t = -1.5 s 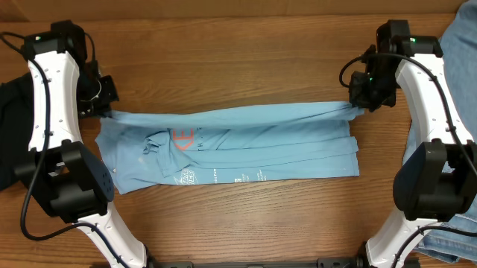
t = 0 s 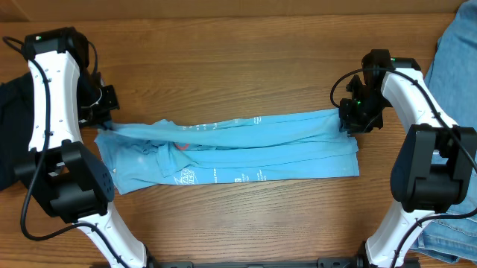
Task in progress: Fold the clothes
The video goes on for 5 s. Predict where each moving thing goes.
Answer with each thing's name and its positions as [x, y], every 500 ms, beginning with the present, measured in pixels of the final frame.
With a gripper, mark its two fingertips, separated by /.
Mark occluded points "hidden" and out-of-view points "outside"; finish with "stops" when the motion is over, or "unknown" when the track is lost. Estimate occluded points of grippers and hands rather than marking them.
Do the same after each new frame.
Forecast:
light blue printed T-shirt: [230, 151] [230, 151] [230, 151] [229, 151] [228, 151] [249, 147] [233, 150] [221, 153] stops
robot's left gripper: [111, 128]/[112, 128] [122, 148]/[122, 148] [92, 158]/[113, 152] [106, 151]/[125, 143] [110, 149]/[129, 142] [113, 146]/[129, 139] [114, 141]/[130, 134] stops
robot's right gripper: [341, 131]/[347, 132] [341, 131]/[348, 132] [342, 131]/[349, 132] [347, 133]/[370, 143] [326, 135]/[338, 143] [359, 133]/[360, 133] [315, 134]/[316, 134] [270, 135]/[271, 135] [250, 145]/[264, 140] [267, 132]/[284, 127] [251, 117]/[255, 115]

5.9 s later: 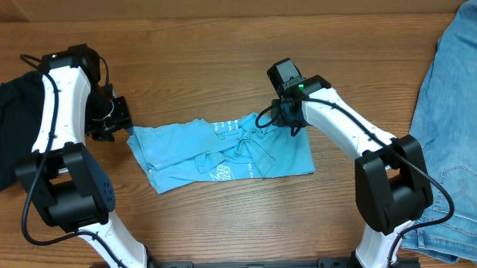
robot's left gripper: [116, 140]/[133, 133] [116, 140]/[133, 133] [116, 140]/[133, 133] [116, 140]/[133, 133] [116, 140]/[133, 133] [116, 140]/[133, 133] [116, 140]/[133, 133] [116, 140]/[133, 133] [116, 142]/[134, 135] [130, 156]/[153, 145] [147, 171]/[165, 160]
robot's right gripper: [282, 120]/[290, 120] [248, 131]/[257, 129] [266, 127]/[276, 124] [248, 139]/[258, 135] [242, 141]/[245, 140] [278, 141]/[293, 140] [265, 162]/[280, 162] [262, 167]/[262, 167] [241, 178]/[253, 175] [282, 129]/[298, 127] [282, 129]/[299, 127]

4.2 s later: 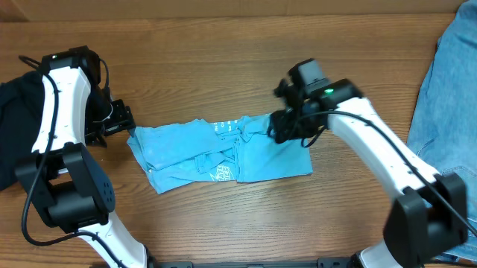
light blue printed T-shirt: [220, 150] [221, 150] [221, 150] [222, 150] [218, 151] [194, 150] [169, 141] [187, 144] [194, 147] stops
robot's left gripper: [109, 146]/[134, 135] [145, 165]/[165, 154] [130, 169]/[152, 156] [139, 172]/[160, 157] [154, 157]/[156, 155] [110, 141]/[110, 141] [113, 112]/[114, 111] [199, 118]/[199, 118] [222, 136]/[233, 134] [152, 122]/[163, 118] [147, 124]/[157, 121]
robot's right gripper: [268, 136]/[284, 134] [282, 129]/[299, 127] [282, 129]/[299, 127] [283, 130]/[299, 129] [283, 131]/[299, 129] [290, 115]/[307, 114] [314, 110]/[331, 112] [314, 115]/[332, 117] [314, 116]/[332, 118] [264, 145]/[278, 141] [215, 171]/[227, 165]

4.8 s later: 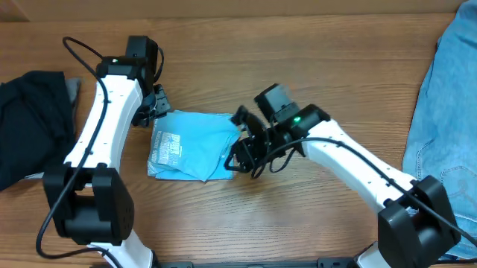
light blue printed T-shirt: [194, 146] [197, 148] [200, 151] [203, 152] [206, 152] stops
robot's left gripper: [145, 119]/[155, 115] [147, 124]/[157, 121] [146, 124]/[157, 121] [146, 127]/[157, 124] [141, 96]/[159, 94] [179, 104]/[196, 108] [174, 140]/[179, 140] [165, 109]/[173, 109] [215, 140]/[219, 142] [205, 151]/[215, 152] [177, 124]/[198, 126]
robot's right gripper: [227, 168]/[239, 162] [211, 168]/[224, 163] [222, 181]/[223, 181] [239, 154]/[241, 153] [251, 128]/[261, 125] [231, 156]/[237, 155] [240, 148]/[247, 149] [246, 135]/[258, 134] [263, 132]/[273, 132] [265, 137]/[275, 136] [265, 137]/[275, 136]

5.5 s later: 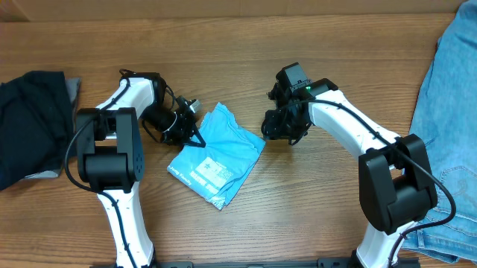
light blue printed T-shirt: [217, 156] [152, 127] [63, 99] [29, 112] [22, 117] stops
robot's left gripper: [203, 145]/[203, 145] [134, 108]/[135, 108] [37, 86]/[39, 86] outside outside outside [89, 75]/[132, 68] [109, 157]/[156, 158] [120, 189]/[164, 189] stops
robot's right gripper: [265, 137]/[275, 136] [308, 108]/[319, 110] [311, 116]/[322, 118] [311, 120]/[323, 122] [311, 120]/[323, 122] [301, 107]/[335, 112] [311, 89]/[348, 89] [334, 148]/[374, 146] [334, 164]/[374, 163] [337, 154]/[375, 149] [330, 155]/[368, 149]

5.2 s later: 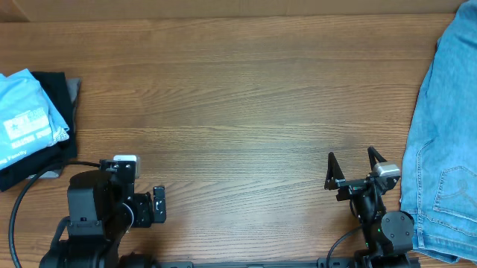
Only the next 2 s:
robot's left gripper: [120, 189]/[164, 189] [135, 172]/[175, 176] [144, 154]/[184, 163] stops

